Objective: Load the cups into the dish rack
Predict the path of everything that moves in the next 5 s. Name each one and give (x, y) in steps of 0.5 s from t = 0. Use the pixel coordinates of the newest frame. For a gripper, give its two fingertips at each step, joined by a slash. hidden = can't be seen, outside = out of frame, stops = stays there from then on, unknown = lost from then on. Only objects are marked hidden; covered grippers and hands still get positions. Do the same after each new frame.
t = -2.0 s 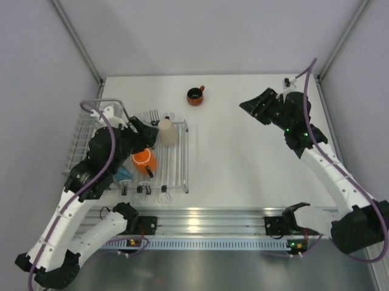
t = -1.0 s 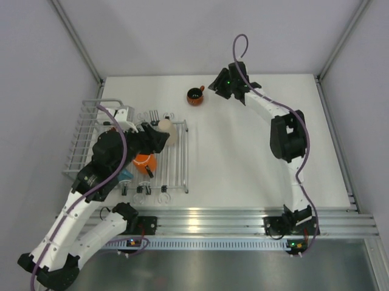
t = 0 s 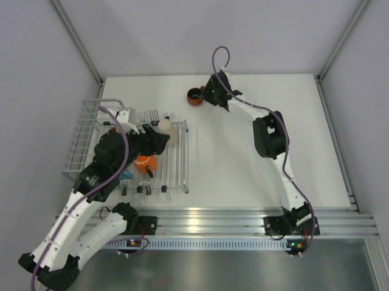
small red-brown cup with black interior: (195, 96) (194, 98) (193, 99) (195, 101) (200, 107) (217, 124) (226, 134) (230, 137) (234, 141) (231, 133) (224, 126)
robot's left gripper: (154, 135)/(169, 135) (155, 135)/(169, 135) (155, 136)/(169, 136) (155, 136)/(170, 135) (157, 136)/(171, 135) (159, 135)/(173, 134) (160, 135)/(172, 135) (160, 136)/(173, 134) (170, 139)/(182, 135) (190, 129)/(200, 126) (196, 139)/(204, 138)
robot's right gripper: (199, 98)/(204, 101) (201, 99)/(203, 100) (198, 102)/(201, 103) (198, 103)/(199, 104) (202, 107)/(203, 107) (225, 120)/(226, 120) (237, 139)/(238, 139) (235, 143)/(235, 142) (240, 136)/(240, 135) (241, 117)/(242, 117) (226, 123)/(226, 123)

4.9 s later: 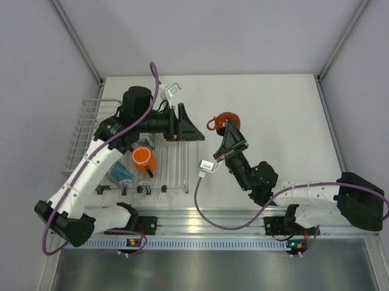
small red-brown cup with black interior: (226, 123) (213, 144) (215, 148) (210, 157) (208, 158) (209, 158) (206, 149) (205, 133) (196, 121) (174, 131) (167, 144)
robot's left gripper: (196, 138)/(204, 137) (198, 150)/(205, 149) (194, 156)/(201, 157) (196, 164)/(200, 164) (196, 173)/(198, 173) (199, 172)/(202, 170) (200, 172)/(201, 171) (204, 154)/(205, 152) (193, 133)/(195, 133) (171, 144)/(174, 144) (164, 156)/(168, 156)
robot's right gripper: (228, 120)/(228, 120) (210, 144)/(210, 144) (214, 147)/(214, 147) (209, 156)/(209, 156) (207, 158)/(207, 158) (207, 159)/(207, 159) (207, 159)/(207, 159) (204, 160)/(205, 158) (225, 144)/(236, 138) (263, 108)/(282, 108) (246, 120)/(262, 119)

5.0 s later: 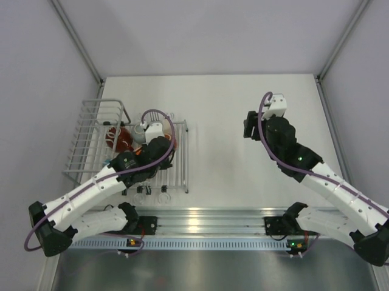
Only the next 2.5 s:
small red-brown cup with black interior: (167, 144) (166, 155) (170, 159) stops
robot's left gripper: (164, 157)/(167, 157) (163, 169)/(166, 169) (167, 170)/(170, 170) (169, 171)/(173, 171) (167, 172)/(174, 171) (159, 144)/(182, 141)
robot's right gripper: (246, 120)/(262, 119) (252, 120)/(268, 119) (251, 122)/(268, 120) (253, 122)/(269, 120) (252, 122)/(269, 120) (240, 122)/(264, 120)

